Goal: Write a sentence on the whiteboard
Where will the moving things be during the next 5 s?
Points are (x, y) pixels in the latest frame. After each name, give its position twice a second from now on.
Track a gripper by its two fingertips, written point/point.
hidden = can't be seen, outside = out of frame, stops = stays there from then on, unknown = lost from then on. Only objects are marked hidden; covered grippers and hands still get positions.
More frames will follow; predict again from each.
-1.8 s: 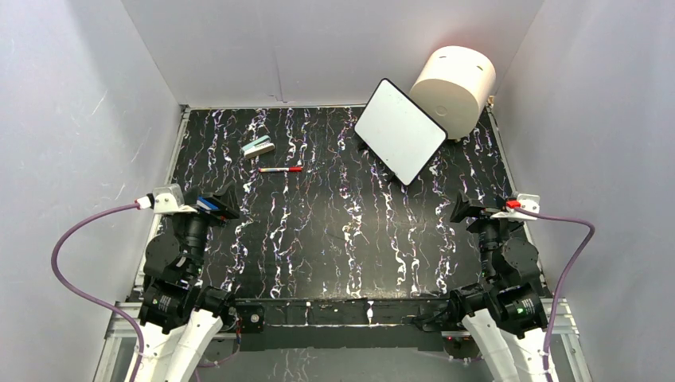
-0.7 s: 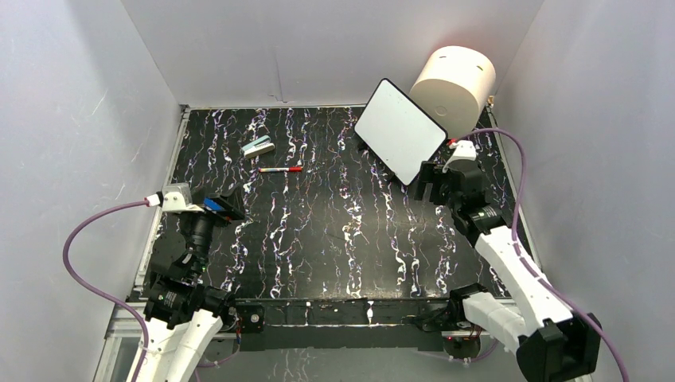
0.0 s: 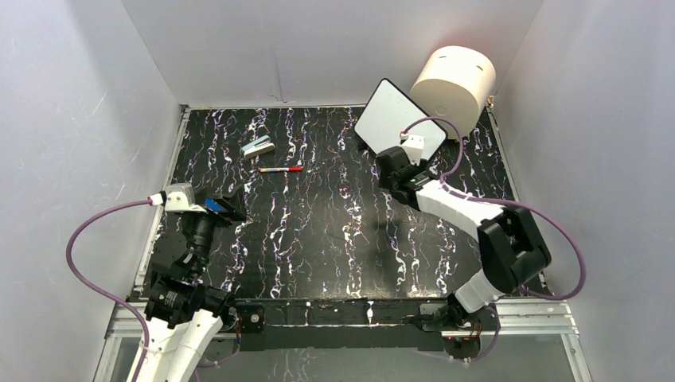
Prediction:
black-framed whiteboard: (400, 131) (400, 131) (400, 131) (400, 131) (397, 136) (371, 166) (349, 190) (338, 201) stops
robot's left gripper: (207, 184)/(240, 182) (208, 184)/(241, 183) (210, 185)/(243, 183) (210, 185)/(243, 183) (212, 184)/(245, 183) (218, 184)/(251, 183) (223, 186)/(256, 185) stops
robot's right gripper: (389, 178)/(410, 182) (385, 173)/(398, 177) (386, 173)/(396, 178) (392, 175)/(396, 177) (397, 187)/(401, 189) (388, 208)/(392, 208) (377, 227)/(381, 225) (371, 232)/(376, 230) (375, 229)/(386, 225) (373, 236)/(391, 230) (378, 233)/(399, 230)

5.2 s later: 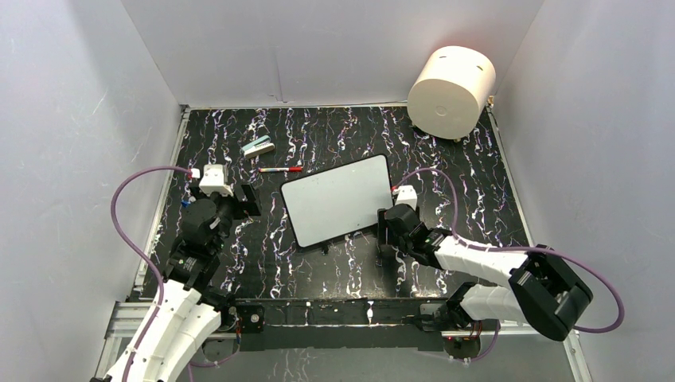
white marker pen: (281, 169) (281, 169) (281, 169) (281, 169) (281, 169) (281, 169) (274, 180) (260, 204) stops
red marker cap: (296, 169) (296, 169) (296, 169) (296, 169) (296, 169) (296, 169) (287, 174) (268, 190) stops
robot's left gripper: (225, 186)/(258, 186) (235, 184)/(266, 185) (242, 158)/(269, 160) (263, 155)/(283, 163) (272, 158)/(287, 168) (277, 166)/(287, 174) (273, 177)/(275, 178) (258, 204)/(262, 205) (262, 184)/(270, 185) (264, 191)/(270, 192) (265, 191)/(268, 192)
robot's right gripper: (380, 230)/(401, 228) (381, 221)/(408, 218) (393, 211)/(423, 207) (399, 208)/(430, 204) stops

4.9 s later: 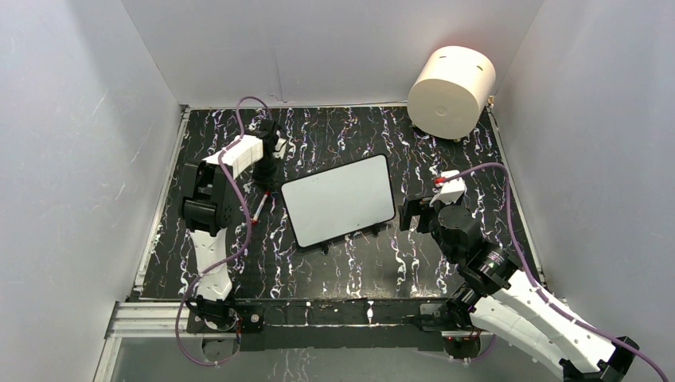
white marker pen: (262, 204) (252, 191) (246, 165) (257, 146) (288, 146) (321, 155) (337, 158) (343, 160) stops
red marker cap: (268, 190) hidden hidden (245, 120) (271, 129) (304, 138) (320, 141) (327, 145) stops
robot's left gripper: (266, 191)/(268, 192) (254, 180)/(257, 180) (237, 144)/(240, 143) (237, 122)/(239, 120) (275, 132)/(277, 130) (306, 139)/(307, 137) (324, 143)/(325, 141) (331, 149)/(331, 146) stops
robot's right gripper: (400, 204)/(431, 199) (397, 204)/(429, 198) (387, 199)/(418, 190) (363, 191)/(389, 180) (349, 180)/(369, 171) (343, 177)/(360, 171) (341, 174)/(351, 171) (343, 169)/(350, 167) (344, 169)/(350, 167) stops

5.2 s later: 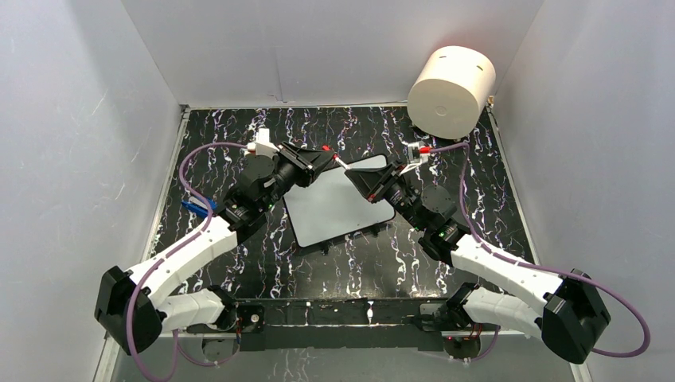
white marker pen: (345, 166) (350, 169) (356, 175) (353, 185) (353, 189) (352, 193) (354, 196) (358, 199) (360, 199) (361, 199) (371, 198)
red marker cap: (329, 151) (333, 157) (338, 168) (335, 183) (335, 189) (335, 195) (335, 198) hidden hidden hidden hidden
robot's left gripper: (331, 154)/(332, 151) (304, 159)/(322, 157) (301, 162)/(325, 181) (325, 174)/(336, 201) (336, 182)/(340, 198) (342, 192)/(343, 197) (343, 199)/(344, 202) stops
robot's right gripper: (347, 169)/(349, 169) (354, 171)/(356, 170) (362, 176)/(364, 174) (359, 189)/(360, 186) (358, 191)/(359, 189) (357, 193)/(358, 191) (356, 195)/(358, 191) (355, 197)/(358, 191) (357, 203)/(359, 197) (357, 201)/(358, 199) (365, 199)/(365, 197)

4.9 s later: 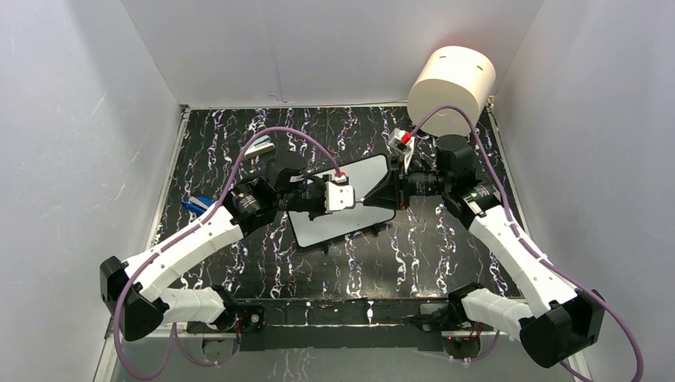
white marker pen: (369, 199) (382, 191) (394, 183) (400, 182) (402, 183) (401, 185) (401, 185) (401, 185) (400, 188) (398, 189) (393, 189)
robot's left gripper: (346, 200)/(347, 203) (332, 193)/(332, 196) (301, 158)/(302, 160) (263, 156)/(265, 157) (261, 177)/(263, 177) (263, 192)/(265, 192) (260, 193)/(267, 193) (248, 166)/(272, 166) (261, 157)/(283, 161) (276, 163)/(288, 170) (285, 173)/(290, 179)
robot's right gripper: (364, 200)/(364, 198) (378, 195)/(379, 193) (396, 184)/(398, 181) (402, 184)/(404, 182) (404, 184)/(406, 182) (403, 186)/(405, 184) (402, 186)/(404, 184) (402, 187)/(404, 185) (401, 188)/(403, 187) (399, 190)/(401, 189) (395, 190)/(397, 188)

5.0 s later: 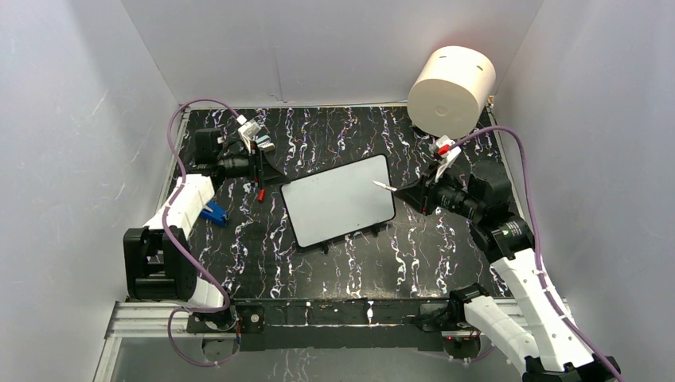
black-framed whiteboard: (337, 201) (340, 202) (345, 206) (348, 208) stops
white marker pen: (392, 189) (388, 189) (382, 190) (373, 194) (351, 210) (335, 221) (330, 223) (325, 224) (317, 225) (313, 223) (312, 222)
robot's left gripper: (285, 174)/(291, 179) (296, 184)/(297, 186) (302, 189)/(302, 190) (308, 192)/(308, 192) (306, 198)/(307, 199) stops
robot's right gripper: (395, 190)/(397, 188) (393, 191)/(395, 189) (389, 189)/(390, 187) (376, 193)/(377, 191) (352, 212)/(354, 209) (333, 220)/(335, 218) (333, 217)/(336, 215) (329, 220)/(331, 217) (319, 219)/(321, 217) stops

